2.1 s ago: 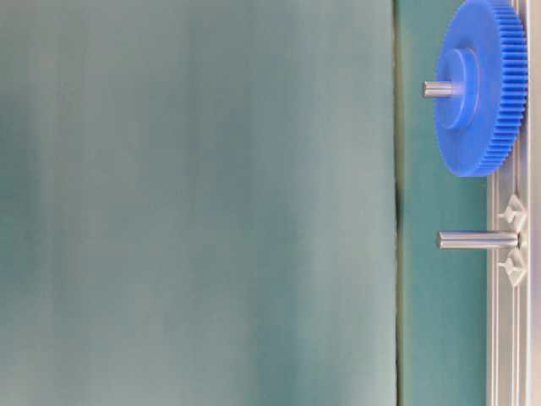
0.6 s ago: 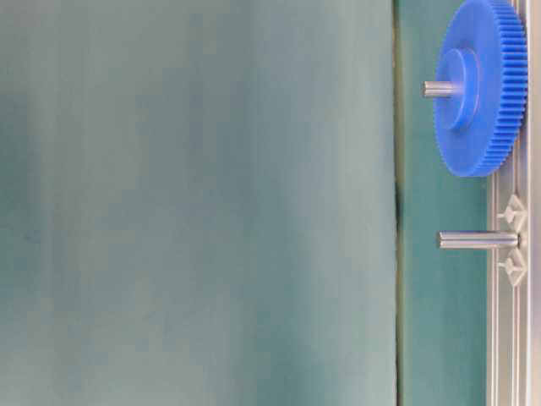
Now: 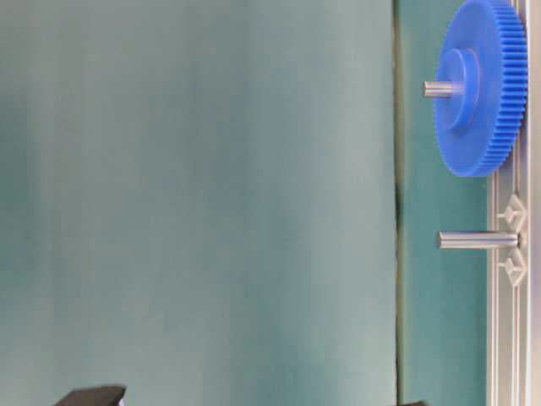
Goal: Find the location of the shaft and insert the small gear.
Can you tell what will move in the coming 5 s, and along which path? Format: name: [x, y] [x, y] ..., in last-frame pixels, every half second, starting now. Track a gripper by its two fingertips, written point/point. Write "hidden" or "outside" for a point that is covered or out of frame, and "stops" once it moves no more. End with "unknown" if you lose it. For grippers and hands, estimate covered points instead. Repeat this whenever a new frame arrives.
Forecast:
black robot gripper: outside [483, 376]/[476, 369] [504, 358]/[500, 351] [531, 336]/[530, 329] [539, 318]/[539, 312] [539, 306]/[539, 300] outside outside outside outside outside

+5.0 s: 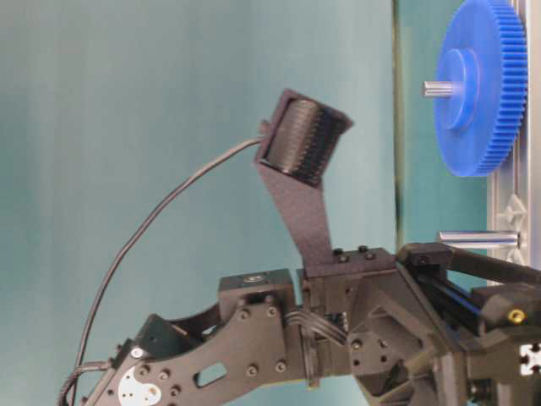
small blue gear: hidden hidden hidden hidden hidden [519, 309] [431, 280] [392, 250] [400, 238] [407, 226] [414, 220]
black robot gripper: outside outside outside outside outside [526, 325]/[500, 296] [426, 292]/[414, 270] [387, 261]/[380, 243] [396, 247]/[389, 231] [404, 235]/[397, 220] [412, 227]/[405, 214]

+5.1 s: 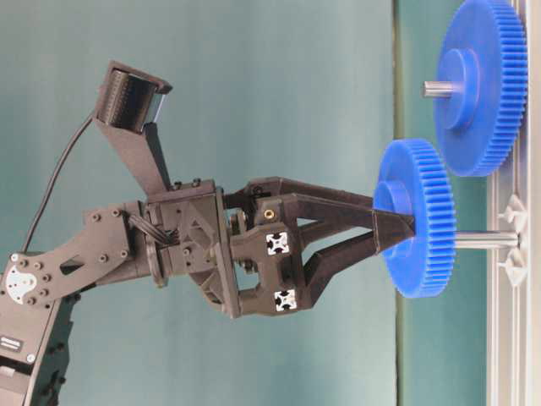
small blue gear: [416, 218] [420, 229] [424, 240] [428, 245] [432, 242] stops
black robot gripper: [414, 226]/[407, 212] [418, 237]/[410, 223] [422, 247]/[414, 233] [426, 252]/[418, 238] [429, 248]/[421, 234] [433, 244]/[425, 231] [434, 243]/[426, 230] [433, 245]/[425, 232] [432, 247]/[424, 234] [430, 241]/[424, 231] [409, 243]/[406, 238]

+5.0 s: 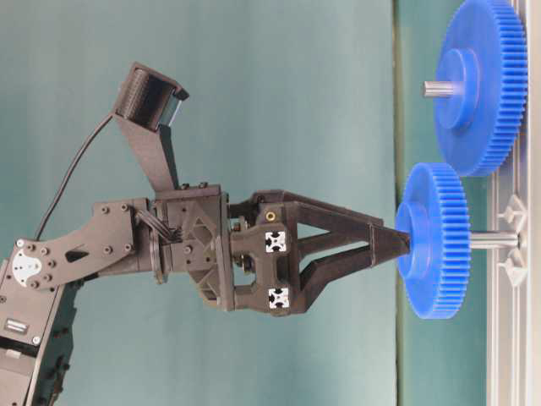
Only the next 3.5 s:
small blue gear: [434, 241] [497, 240] stops
black robot gripper: [409, 243]/[406, 238] [430, 244]/[424, 238] [428, 241]/[422, 236] [428, 241]/[422, 236] [421, 241]/[416, 236] [405, 240]/[400, 236] [364, 244]/[361, 239] [344, 261]/[342, 256]

